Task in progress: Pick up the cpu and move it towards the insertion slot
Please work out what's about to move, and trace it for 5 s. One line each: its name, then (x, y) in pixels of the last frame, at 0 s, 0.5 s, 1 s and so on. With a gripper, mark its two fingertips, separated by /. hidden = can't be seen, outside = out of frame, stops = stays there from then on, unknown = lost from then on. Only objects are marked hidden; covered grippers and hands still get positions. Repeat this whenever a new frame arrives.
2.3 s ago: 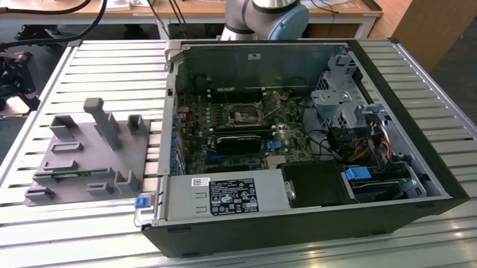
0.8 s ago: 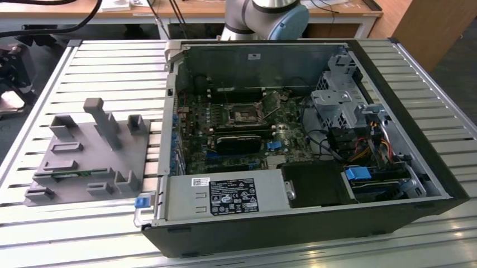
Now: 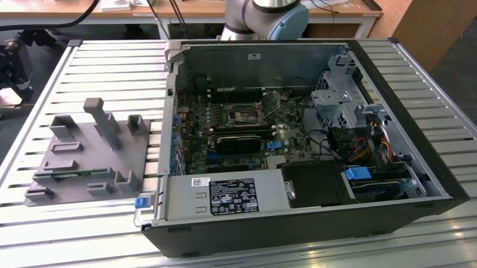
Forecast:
gripper: (25, 97)/outside (23, 95)/outside (21, 93)/outside (19, 90)/outside (17, 87)/outside (14, 84)/outside (11, 80)/outside (8, 76)/outside (4, 72)/outside (1, 68)/outside outside

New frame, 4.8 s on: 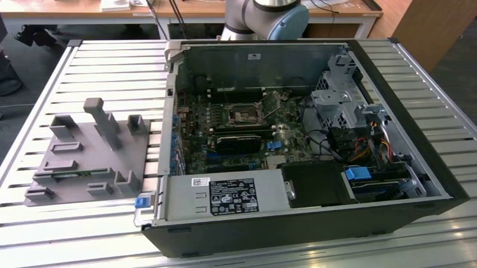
square metallic CPU chip: hidden hidden hidden hidden hidden (1, 63) (4, 63) (7, 63) (10, 63) (12, 63) (15, 63)
gripper: outside outside (2, 63)/outside (6, 63)/outside (10, 63)/outside (15, 62)/outside (20, 62)/outside (25, 62)/outside (28, 62)/outside (30, 62)/outside (33, 62)/outside

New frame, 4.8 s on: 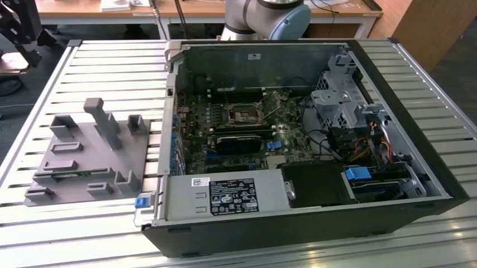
square metallic CPU chip: (13, 63) (16, 63) (19, 63) (22, 63) (25, 63) (29, 63) (32, 63) (35, 63) (37, 63) (41, 63) (44, 63)
gripper: (32, 62)/outside (35, 62)/(2, 63) (38, 62)/(5, 63) (41, 62)/(7, 63) (44, 62)/(10, 63) (47, 62)/(14, 63) (51, 62)/(18, 63) (54, 61)/(21, 63) (57, 61)/(23, 63) (60, 61)/(27, 63) (63, 61)/(30, 62)

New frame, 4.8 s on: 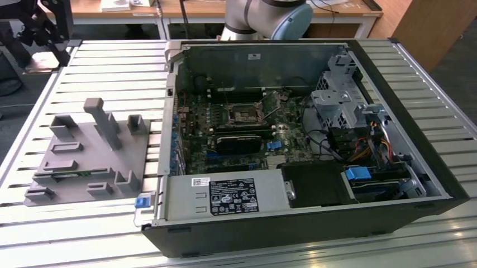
square metallic CPU chip: (43, 63) (45, 63) (48, 63) (50, 63) (53, 63) (56, 63) (59, 63) (62, 63) (65, 63) (68, 62) (70, 62)
gripper: (62, 61)/(29, 62) (64, 61)/(31, 62) (67, 61)/(34, 62) (69, 61)/(37, 62) (72, 61)/(39, 62) (74, 61)/(42, 62) (78, 61)/(45, 62) (80, 61)/(48, 62) (83, 61)/(51, 62) (85, 61)/(53, 62) (88, 61)/(56, 62)

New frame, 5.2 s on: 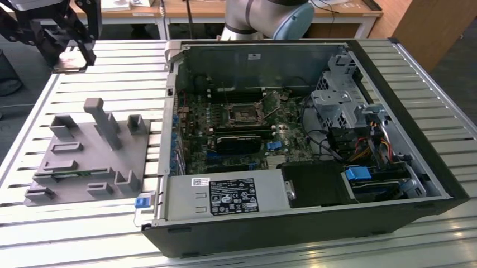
square metallic CPU chip: (71, 62) (73, 62) (76, 62) (79, 62) (81, 62) (83, 62) (85, 62) (87, 62) (90, 61) (92, 61) (95, 61)
gripper: (89, 61)/(57, 62) (91, 61)/(59, 62) (94, 61)/(62, 62) (97, 61)/(65, 62) (99, 60)/(67, 62) (101, 60)/(69, 62) (103, 60)/(72, 62) (106, 60)/(74, 61) (108, 60)/(76, 61) (110, 60)/(79, 61) (113, 60)/(81, 61)

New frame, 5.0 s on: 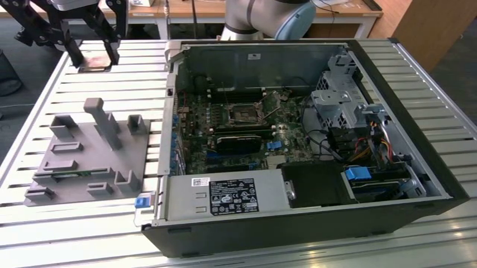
square metallic CPU chip: (95, 61) (97, 61) (99, 61) (102, 61) (105, 61) (110, 61) (115, 61) (119, 60) (123, 60) (127, 60) (130, 60)
gripper: (113, 60)/(81, 61) (115, 60)/(84, 61) (117, 60)/(86, 61) (119, 60)/(88, 61) (122, 60)/(91, 61) (127, 60)/(96, 61) (132, 60)/(101, 61) (135, 60)/(105, 61) (139, 60)/(109, 61) (143, 59)/(113, 61) (147, 59)/(117, 61)

